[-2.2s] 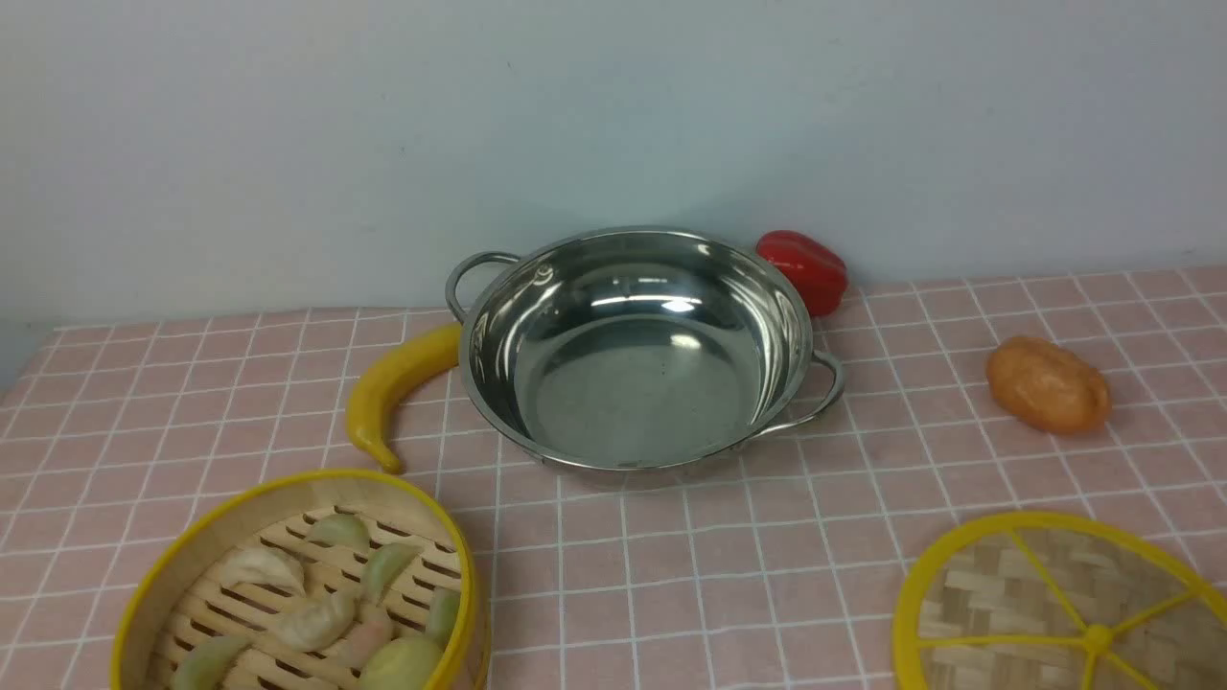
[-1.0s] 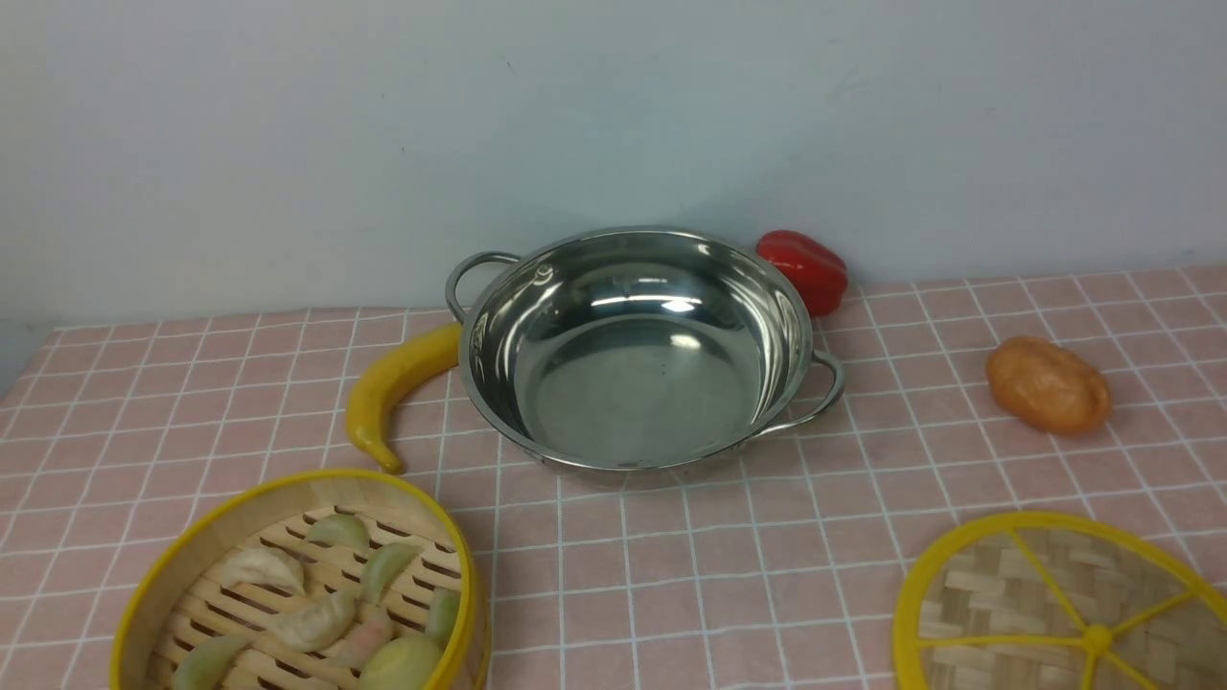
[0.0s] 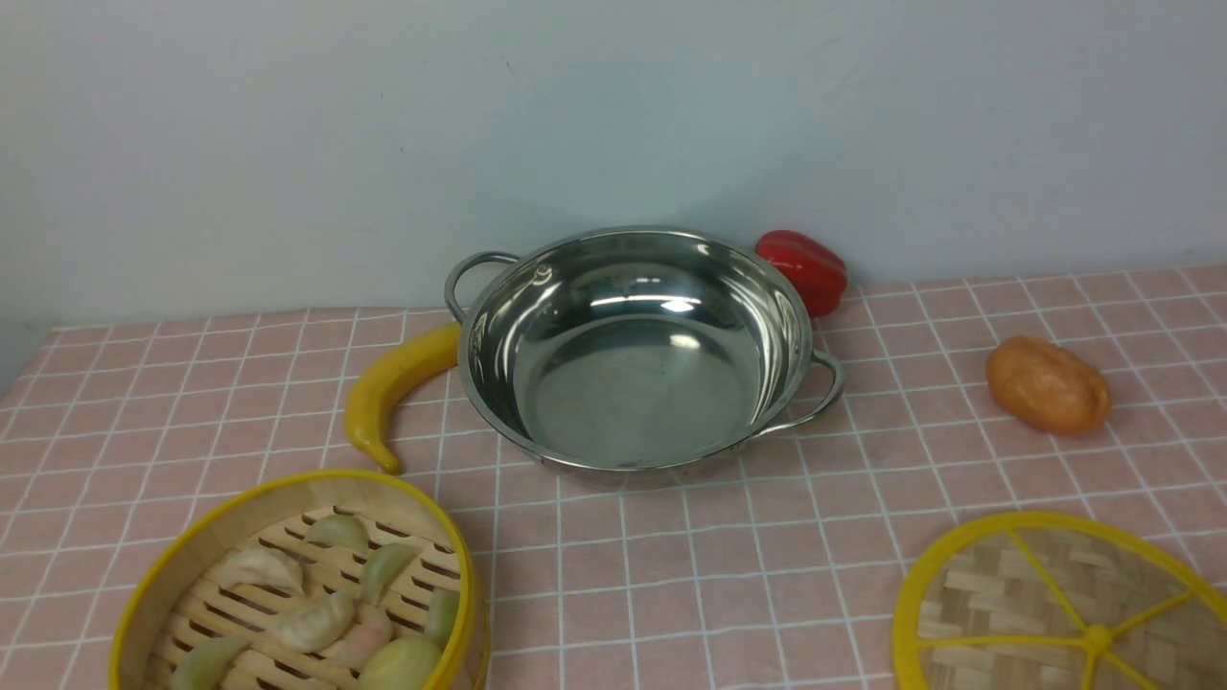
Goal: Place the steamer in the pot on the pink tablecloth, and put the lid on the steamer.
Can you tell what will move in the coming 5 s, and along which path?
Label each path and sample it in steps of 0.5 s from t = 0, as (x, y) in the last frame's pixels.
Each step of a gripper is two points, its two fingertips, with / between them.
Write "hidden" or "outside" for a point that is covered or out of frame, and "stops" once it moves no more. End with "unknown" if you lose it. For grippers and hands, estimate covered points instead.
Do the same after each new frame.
yellow-rimmed bamboo steamer with dumplings: (299, 613) (299, 613) (299, 613) (299, 613) (299, 613) (299, 613) (296, 604) (264, 562) (200, 475) (357, 415) (514, 354)
robot's left gripper: outside (38, 629)/(99, 633) (336, 569)/(366, 583) (394, 513)/(435, 515) (465, 556)/(507, 555) (459, 550)/(501, 545) (466, 575)/(491, 573) (433, 573)/(443, 573) (354, 412)/(365, 415) (552, 288)/(557, 296) (643, 375)/(646, 383)

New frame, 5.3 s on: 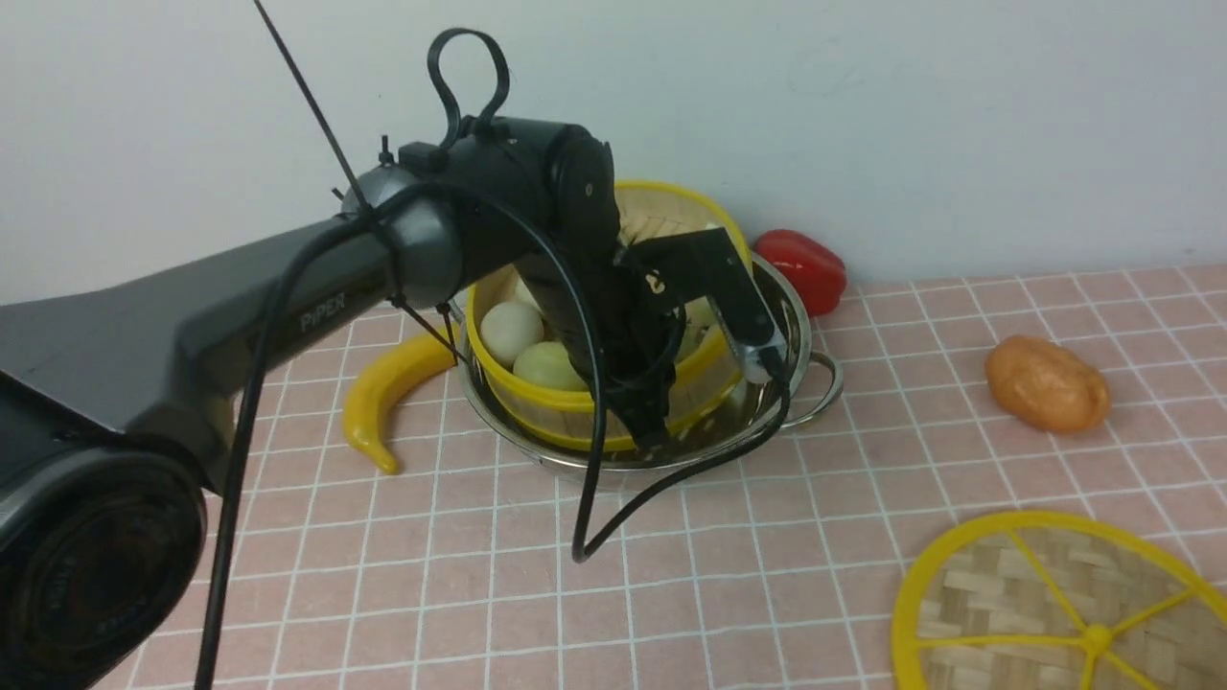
yellow-rimmed bamboo steamer with dumplings: (608, 318) (622, 333) (636, 348) stops
robot's left gripper: (653, 402)/(656, 410) (666, 422)/(670, 431) (637, 335)/(657, 394) (407, 111)/(408, 112) (334, 59)/(336, 59) outside outside outside stops

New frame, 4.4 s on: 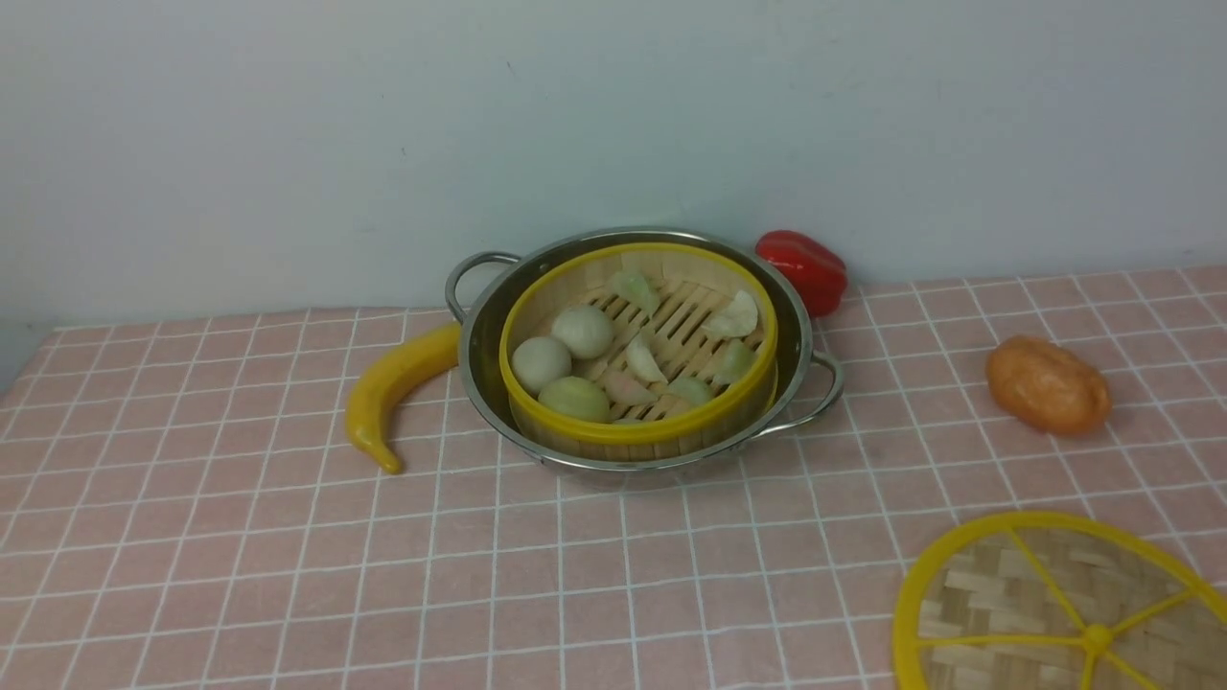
woven lid with yellow spokes: (1089, 644) (1089, 644) (1089, 644) (1089, 644) (1089, 644) (1089, 644) (1013, 549) (866, 438) (720, 328) (658, 309) (639, 290)
robot's right gripper: outside outside (1174, 613)/(1219, 607) (1092, 641)/(1130, 627) (1088, 626)/(1126, 613) (1091, 647)/(1116, 641) (1088, 457)/(1114, 449) (740, 195)/(759, 180) (677, 260)/(691, 246) (664, 278)/(676, 263) (642, 252)/(653, 235)

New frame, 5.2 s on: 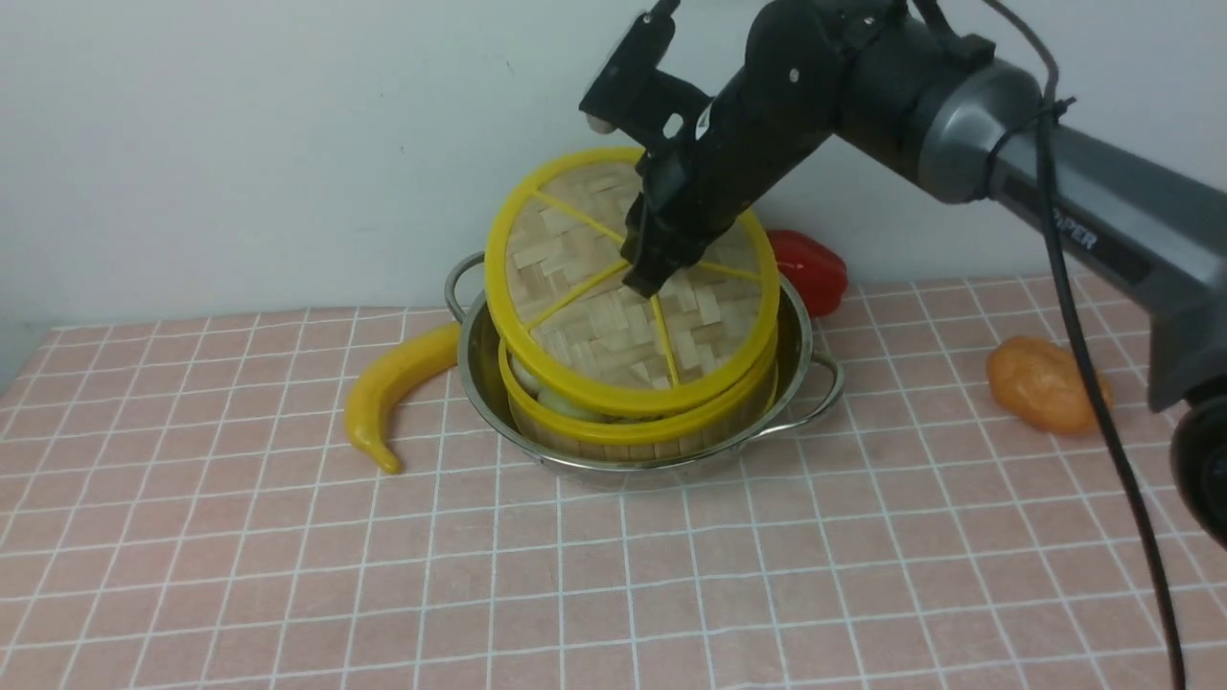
woven lid with yellow spokes: (633, 284) (632, 232) (636, 305) (632, 305) (629, 296) (629, 297) (629, 298) (629, 301) (630, 308) (631, 313) (634, 320)
robot's right gripper: (637, 256)/(648, 240) (644, 181)/(657, 164) (636, 273)/(648, 259) (627, 268)/(637, 252) (621, 262)/(632, 247) (626, 261)/(637, 246) (617, 265)/(628, 250) (621, 231)/(632, 215) (622, 277)/(633, 263) (616, 267)/(627, 252) (625, 271)/(636, 256)

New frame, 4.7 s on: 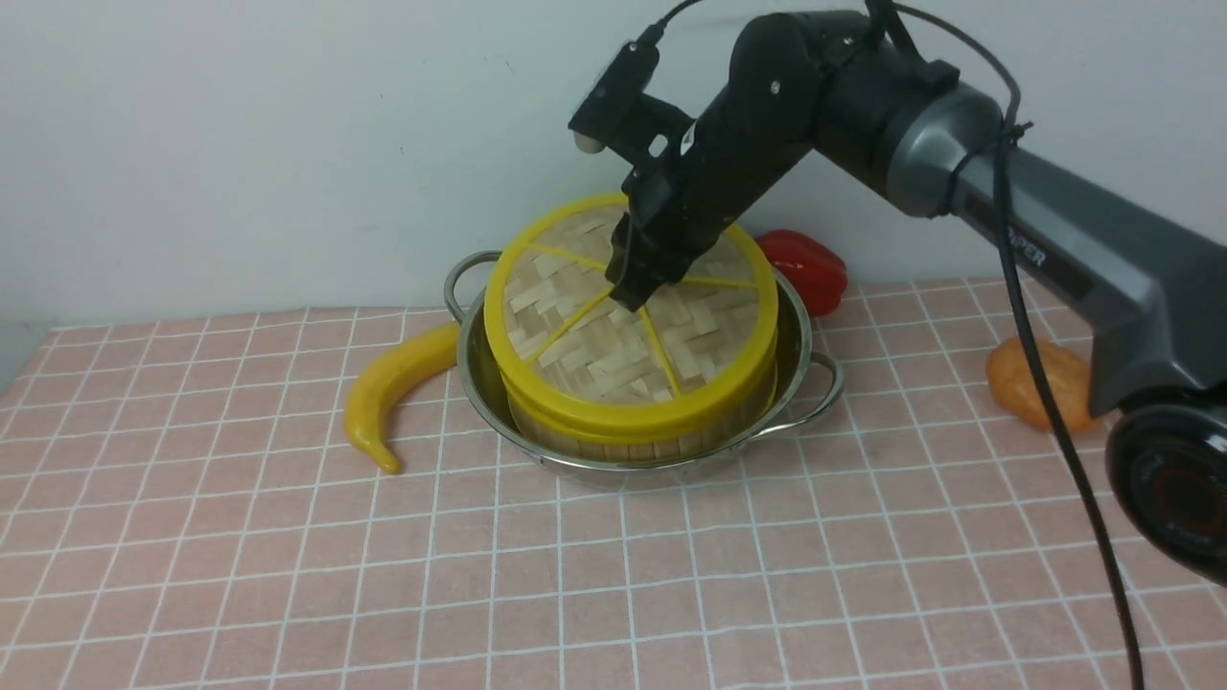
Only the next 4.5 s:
robot's right gripper: (619, 276)/(629, 261) (628, 285)/(639, 271) (621, 293)/(632, 279) (616, 292)/(641, 264) (669, 118)/(708, 90) outside (799, 260)/(803, 259) outside outside outside

